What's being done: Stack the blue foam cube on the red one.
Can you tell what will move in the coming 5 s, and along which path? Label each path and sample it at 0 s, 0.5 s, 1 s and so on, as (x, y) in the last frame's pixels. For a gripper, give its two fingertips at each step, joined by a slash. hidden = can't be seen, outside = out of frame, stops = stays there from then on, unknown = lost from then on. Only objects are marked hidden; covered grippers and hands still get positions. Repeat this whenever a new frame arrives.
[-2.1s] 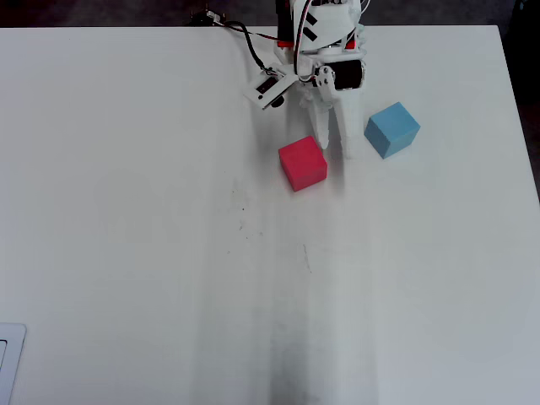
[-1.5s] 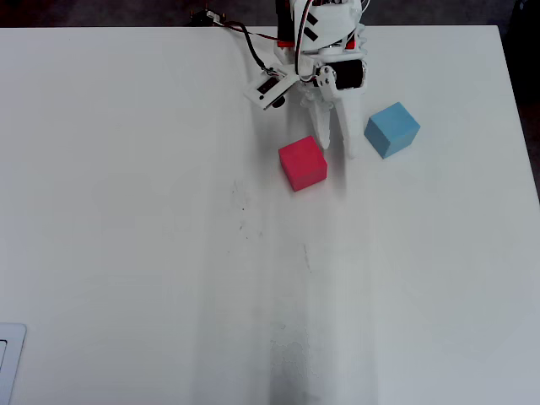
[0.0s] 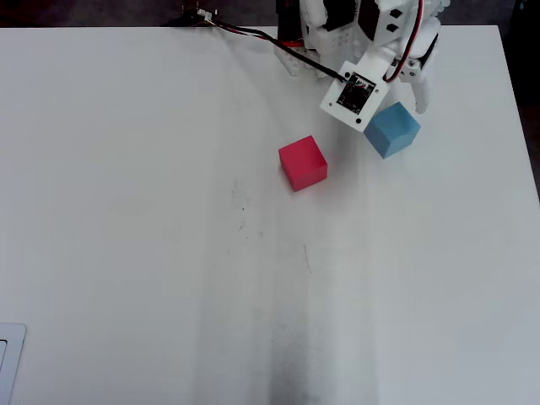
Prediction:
blue foam cube: (392, 130) (392, 130) (392, 130) (394, 131) (399, 135) (398, 137) (368, 135) (323, 136) (311, 142) (308, 143) (305, 144)
gripper: (371, 94)/(388, 107) (364, 112)/(382, 127) (366, 119)/(385, 133) (370, 126)/(385, 138) (371, 129)/(381, 138) (381, 125)/(388, 133) (343, 119)/(346, 127) (305, 113)/(304, 123) (297, 122)/(296, 131) (289, 126)/(287, 135) (286, 129)/(284, 142)

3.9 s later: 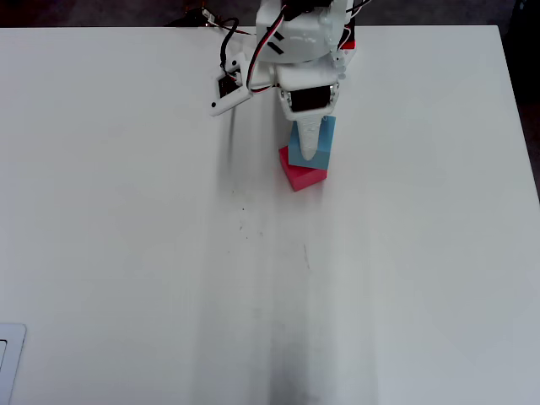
blue foam cube: (311, 142) (309, 143) (306, 144) (303, 145) stops
gripper: (298, 121)/(297, 130) (291, 125)/(289, 134) (287, 130)/(285, 139) (292, 120)/(288, 137) (305, 106)/(304, 123) (329, 98)/(331, 104) (339, 115)/(340, 118) (341, 120)/(342, 122) (332, 123)/(332, 125) stops

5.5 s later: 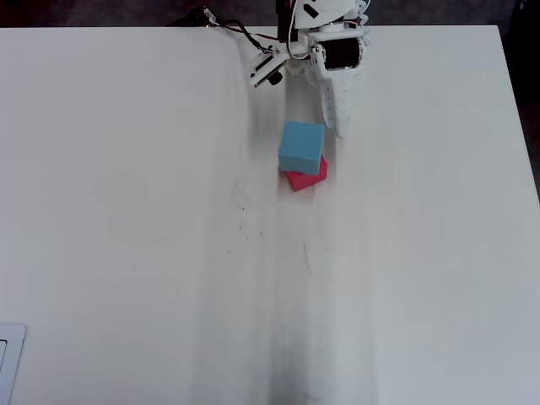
gripper: (329, 126)/(329, 128) (336, 128)/(337, 130) (337, 135)/(338, 136) (326, 136)/(326, 138) (320, 137)/(320, 138) stops

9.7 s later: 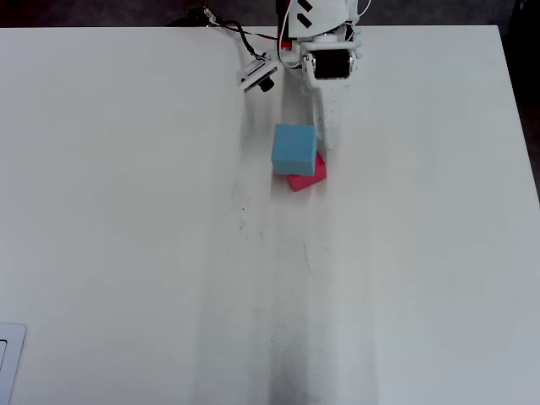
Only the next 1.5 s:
gripper: (320, 138)/(320, 141) (320, 138)/(320, 141) (328, 140)/(328, 143) (330, 141)/(331, 144)

